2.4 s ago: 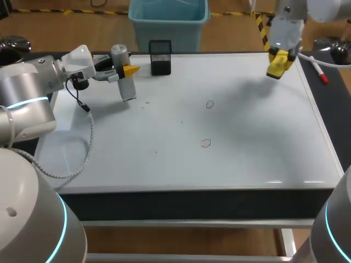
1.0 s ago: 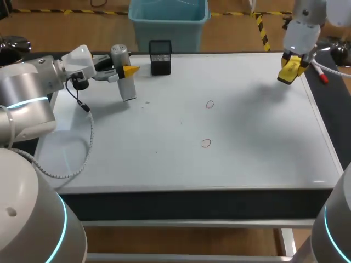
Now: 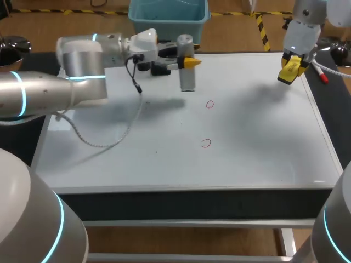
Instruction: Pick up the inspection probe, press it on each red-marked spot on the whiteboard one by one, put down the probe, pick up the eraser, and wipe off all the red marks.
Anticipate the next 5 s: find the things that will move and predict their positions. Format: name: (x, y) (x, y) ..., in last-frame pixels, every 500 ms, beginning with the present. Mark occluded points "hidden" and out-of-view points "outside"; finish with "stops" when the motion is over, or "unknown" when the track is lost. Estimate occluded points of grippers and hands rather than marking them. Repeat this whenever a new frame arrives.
silver cylindrical inspection probe: (186, 63) (196, 70) (206, 77) (210, 80) (211, 81) (202, 79) (186, 77) (171, 74) (149, 77) (130, 80) (130, 80)
yellow whiteboard eraser: (291, 70) (291, 70) (291, 70) (291, 70) (291, 70) (291, 70) (291, 70) (291, 70) (291, 70) (291, 70) (270, 77)
robot's left gripper: (194, 52) (214, 60) (219, 68) (219, 72) (221, 71) (221, 71) (213, 65) (179, 63) (149, 66) (138, 68) (138, 68)
robot's right gripper: (293, 70) (293, 70) (293, 70) (293, 70) (293, 70) (293, 70) (293, 70) (293, 70) (293, 70) (293, 70) (274, 74)

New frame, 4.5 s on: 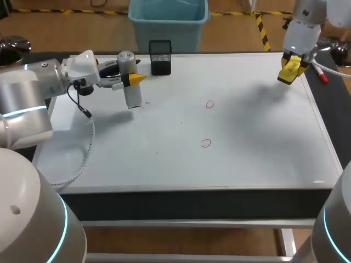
yellow whiteboard eraser: (291, 70) (270, 77) (248, 87) (226, 97) (216, 102) (214, 104) (213, 105) (224, 100) (237, 91) (258, 80) (280, 74)
robot's right gripper: (293, 70) (274, 74) (241, 94) (221, 100) (211, 101) (209, 102) (213, 105) (225, 100) (234, 93) (258, 78) (284, 73)

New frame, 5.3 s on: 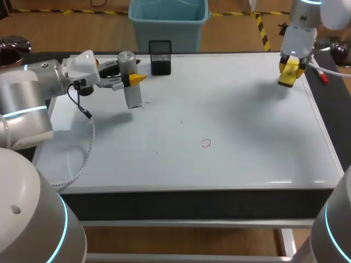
silver cylindrical inspection probe: (130, 80) (130, 80) (146, 78) (173, 86) (201, 98) (210, 106) (212, 113) (210, 119) (211, 121) (211, 121) (204, 113)
robot's left gripper: (138, 68) (138, 68) (151, 67) (183, 74) (213, 89) (222, 96) (224, 104) (221, 111) (222, 112) (223, 112) (218, 103)

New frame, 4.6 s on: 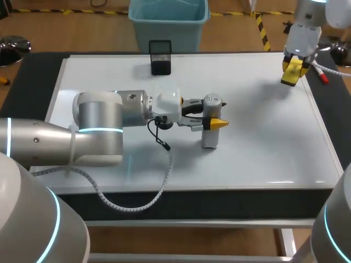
silver cylindrical inspection probe: (211, 121) (202, 111) (165, 94) (150, 92) (135, 91) (129, 90) stops
yellow whiteboard eraser: (293, 72) (293, 72) (293, 72) (293, 72) (293, 72) (293, 72) (270, 93) (242, 121) (230, 136) (227, 139) (210, 146)
robot's left gripper: (222, 112) (212, 101) (173, 83) (142, 76) (137, 78) stops
robot's right gripper: (294, 72) (294, 72) (294, 72) (294, 72) (294, 72) (294, 72) (269, 93) (241, 121) (227, 135) (227, 137) (207, 144)

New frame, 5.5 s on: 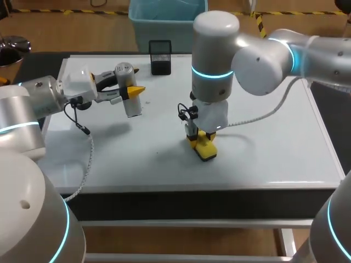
yellow whiteboard eraser: (203, 145) (217, 140) (232, 135) (245, 123) (243, 118) (232, 110) (220, 91) (219, 85) stops
robot's right gripper: (202, 143) (210, 142) (230, 135) (244, 122) (248, 121) (232, 109) (220, 91) (219, 84) (219, 85) (220, 84) (223, 76)

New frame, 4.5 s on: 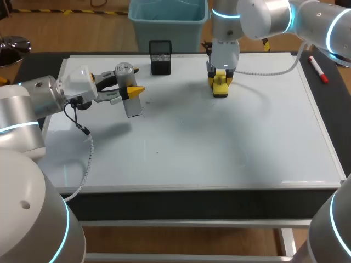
silver cylindrical inspection probe: (129, 90) (129, 90) (129, 90) (129, 90) (129, 90) (126, 78) (122, 64) (118, 50) (127, 27) (142, 15) (151, 16)
robot's left gripper: (136, 78) (136, 78) (136, 78) (136, 78) (136, 78) (136, 78) (137, 77) (125, 43) (135, 15) (150, 2) (160, 3)
robot's right gripper: (220, 84) (223, 76) (244, 61) (263, 44) (266, 35) stops

